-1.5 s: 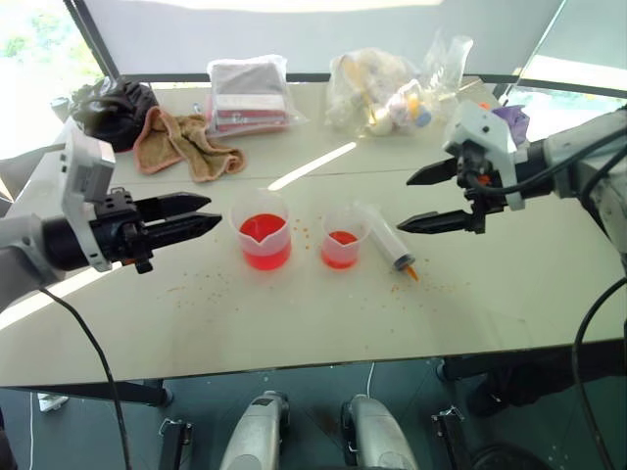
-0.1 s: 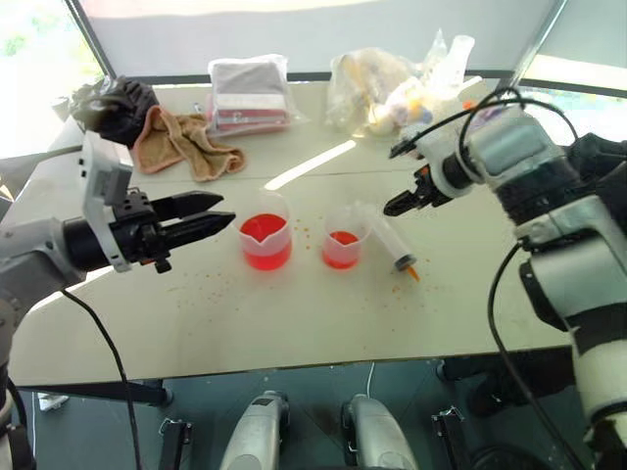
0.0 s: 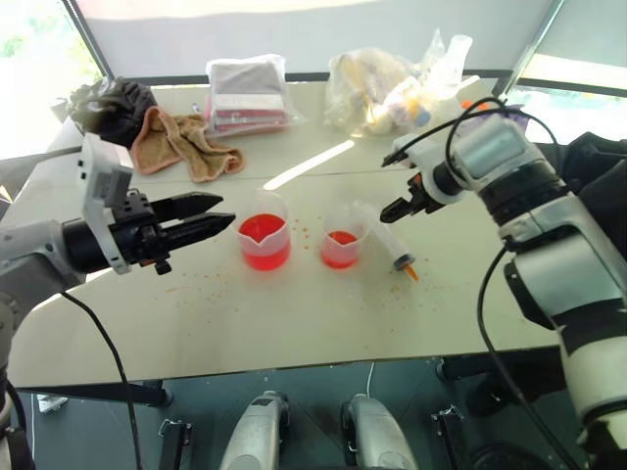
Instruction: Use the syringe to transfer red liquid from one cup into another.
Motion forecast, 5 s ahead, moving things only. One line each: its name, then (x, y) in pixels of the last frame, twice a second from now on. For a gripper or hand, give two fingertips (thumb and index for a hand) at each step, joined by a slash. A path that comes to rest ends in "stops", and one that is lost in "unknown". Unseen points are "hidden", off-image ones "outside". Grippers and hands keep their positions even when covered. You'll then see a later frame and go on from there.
clear syringe with orange tip: (386, 239) (398, 220) (410, 201) (394, 129) (276, 71) (232, 137) (239, 158) (245, 178) (246, 184) stops
left gripper: (236, 216)/(223, 199) (231, 208)/(218, 190) (226, 201)/(213, 182) (215, 164)/(201, 146) (197, 105)/(182, 90) (199, 107)/(184, 92) (225, 126)/(211, 111) (251, 144)/(237, 129) (252, 146)/(241, 137) (253, 143)/(243, 136) (256, 136)/(245, 130)
right gripper: (380, 218)/(388, 178) (385, 203)/(396, 172) (390, 188)/(404, 166) (372, 109)/(393, 96) (252, 30)/(287, 23) (207, 125)/(239, 109) (214, 147)/(244, 131) (221, 170)/(250, 153) (223, 178)/(252, 161) (226, 180)/(255, 164) (230, 181)/(259, 166)

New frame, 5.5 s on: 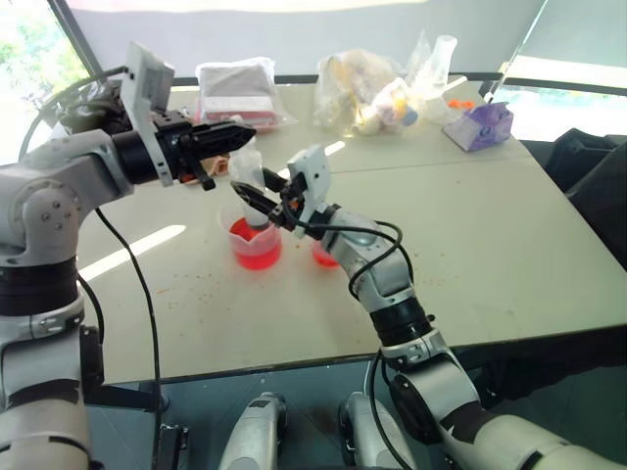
clear syringe with orange tip: (249, 180) (246, 179) (236, 152) (257, 100) (335, 121) (341, 145) (343, 148) (342, 153) (340, 167) (338, 172) (337, 173)
left gripper: (257, 131)/(245, 124) (261, 137)/(246, 122) (207, 147)/(188, 131) (183, 135)/(163, 119) (273, 110)/(258, 94) (324, 94)/(312, 76) (337, 93)/(326, 76) (341, 101)/(332, 83) (335, 117)/(330, 108) (335, 124)/(330, 117) (335, 130)/(329, 117)
right gripper: (230, 182)/(261, 167) (227, 182)/(258, 167) (216, 154)/(247, 135) (232, 102)/(272, 86) (312, 126)/(350, 109) (320, 149)/(355, 135) (322, 150)/(358, 137) (321, 154)/(356, 140) (321, 164)/(354, 150) stops
human hand on the left: outside outside outside (620, 86)/(602, 104) (571, 99)/(556, 102) outside (566, 115)/(555, 122) (587, 103)/(578, 115) outside (623, 204)/(616, 217) (624, 197)/(617, 210)

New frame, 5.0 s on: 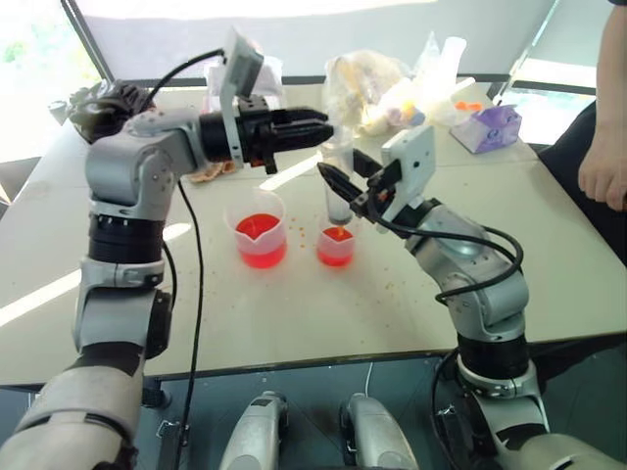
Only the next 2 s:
clear syringe with orange tip: (337, 173) (353, 113) (370, 135) (377, 188) (383, 242)
left gripper: (335, 130)/(329, 117) (242, 122)/(232, 110) (240, 152)/(229, 138) (238, 175)/(227, 161) (236, 198)/(225, 183)
right gripper: (317, 163)/(352, 149) (330, 97)/(370, 84) (361, 104)/(396, 87) (383, 145)/(410, 118) (405, 186)/(423, 149)
human hand on the left: (624, 197)/(617, 210) (624, 186)/(594, 205) outside outside outside

